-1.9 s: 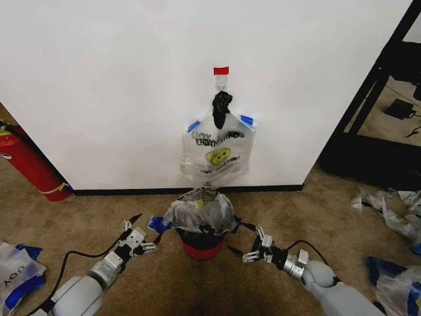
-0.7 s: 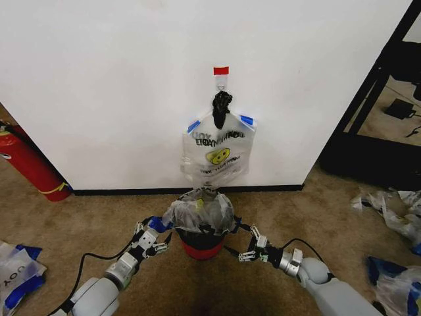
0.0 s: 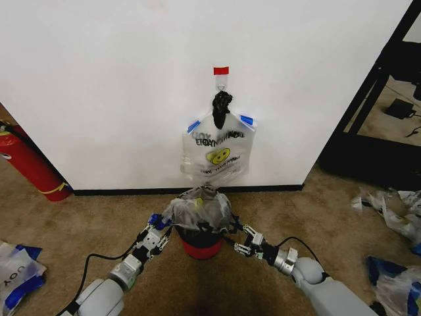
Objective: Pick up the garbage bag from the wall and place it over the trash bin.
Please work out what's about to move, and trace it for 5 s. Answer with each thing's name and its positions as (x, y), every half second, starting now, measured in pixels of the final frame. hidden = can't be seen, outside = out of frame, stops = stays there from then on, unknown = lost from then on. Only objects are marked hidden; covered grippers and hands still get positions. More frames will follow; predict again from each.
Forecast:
clear plastic bag with blue handles: (197, 210) (198, 212) (199, 215) (199, 219) (200, 222) (201, 222) (201, 222) (201, 222) (201, 222) (202, 223) (206, 225)
robot's left gripper: (164, 225) (165, 227) (162, 234) (159, 244) (155, 248) (161, 246) (159, 251) (155, 246) (153, 240) stops
robot's right gripper: (231, 232) (234, 230) (236, 241) (233, 251) (232, 250) (234, 250) (258, 232) (231, 180) (224, 185) (222, 196) (216, 199)

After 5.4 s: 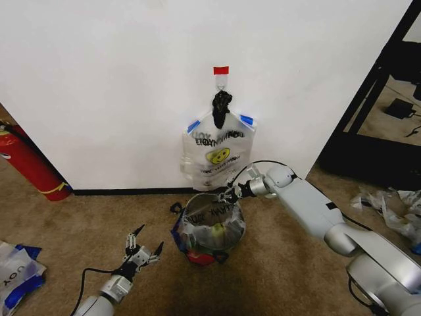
clear plastic bag with blue handles: (209, 227) (187, 198) (189, 200) (181, 212) (175, 216) (175, 221) (171, 228) (164, 237) (165, 242) (169, 232) (174, 228)
red and black trash bin: (211, 230) (190, 197) (191, 199) (184, 210) (178, 215) (177, 219) (175, 225) (169, 230) (167, 235) (174, 224) (178, 223)
robot's left gripper: (150, 238) (147, 221) (156, 249) (170, 226) (160, 234) (170, 231) (163, 227) (170, 220) (175, 216) (170, 222) (164, 228)
robot's right gripper: (217, 200) (206, 175) (217, 194) (211, 207) (203, 205) (208, 201) (206, 209) (197, 215) (188, 222) (198, 209) (200, 207)

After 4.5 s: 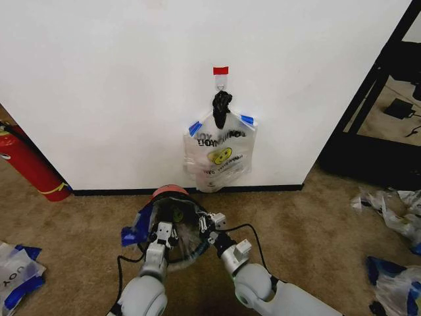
clear plastic bag with blue handles: (169, 232) (174, 228) (179, 223) (183, 221) (180, 223) (181, 224) (182, 225) (182, 226) (183, 227) (183, 225) (180, 221)
red and black trash bin: (174, 224) (178, 223) (182, 218) (184, 217) (182, 218) (182, 220) (183, 225) (184, 230) (185, 235) (185, 234) (181, 223)
robot's left gripper: (170, 222) (164, 228) (143, 227) (135, 225) (141, 224) (149, 212) (142, 206) (131, 191) (138, 186) (137, 186) (135, 198)
robot's right gripper: (198, 209) (200, 207) (208, 203) (210, 202) (207, 203) (206, 204) (205, 206) (206, 211) (208, 215) (208, 217) (208, 208)

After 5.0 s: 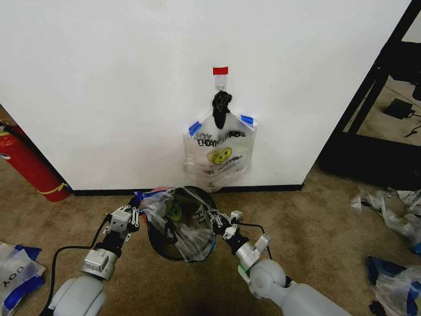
clear plastic bag with blue handles: (180, 221) (183, 215) (183, 214) (188, 207) (183, 210) (182, 210) (182, 210) (185, 207) (186, 203) (183, 203) (178, 206)
red and black trash bin: (181, 223) (185, 215) (185, 214) (193, 209) (186, 210) (184, 210) (184, 210) (188, 206) (193, 201) (189, 201) (183, 204)
robot's left gripper: (135, 198) (133, 196) (131, 197) (118, 205) (171, 227) (160, 222) (161, 222) (161, 221) (146, 220) (142, 224) (142, 219)
robot's right gripper: (208, 208) (212, 202) (213, 203) (220, 201) (213, 203) (208, 202) (211, 201) (215, 199) (220, 196) (215, 197) (209, 201)

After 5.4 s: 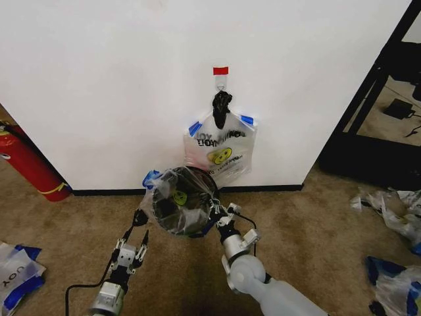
clear plastic bag with blue handles: (180, 201) (176, 205) (172, 209) (168, 214) (164, 219) (159, 222) (155, 220) (159, 220) (165, 220) stops
red and black trash bin: (186, 199) (182, 204) (178, 208) (174, 212) (170, 216) (164, 219) (161, 216) (165, 215) (171, 214) stops
robot's left gripper: (138, 234) (148, 229) (144, 226) (141, 227) (138, 227) (133, 227) (127, 225) (131, 223) (137, 222) stops
robot's right gripper: (212, 197) (214, 197) (206, 202) (198, 206) (197, 209) (196, 216) (208, 240) (216, 238) (220, 242) (216, 237) (215, 235)

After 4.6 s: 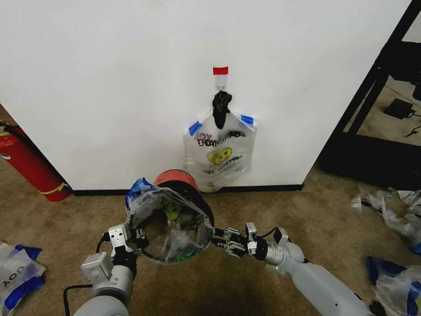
clear plastic bag with blue handles: (168, 222) (168, 222) (174, 221) (172, 224) (172, 232) (173, 235) (173, 235) (173, 233) (171, 228) (170, 224) (169, 221)
robot's left gripper: (140, 223) (139, 224) (144, 225) (141, 226) (141, 225) (147, 223) (144, 218) (145, 218) (144, 218) (152, 219) (132, 214)
robot's right gripper: (215, 237) (215, 233) (218, 225) (220, 220) (238, 223) (200, 204) (196, 215) (191, 213) (195, 208) (202, 188) (211, 188)

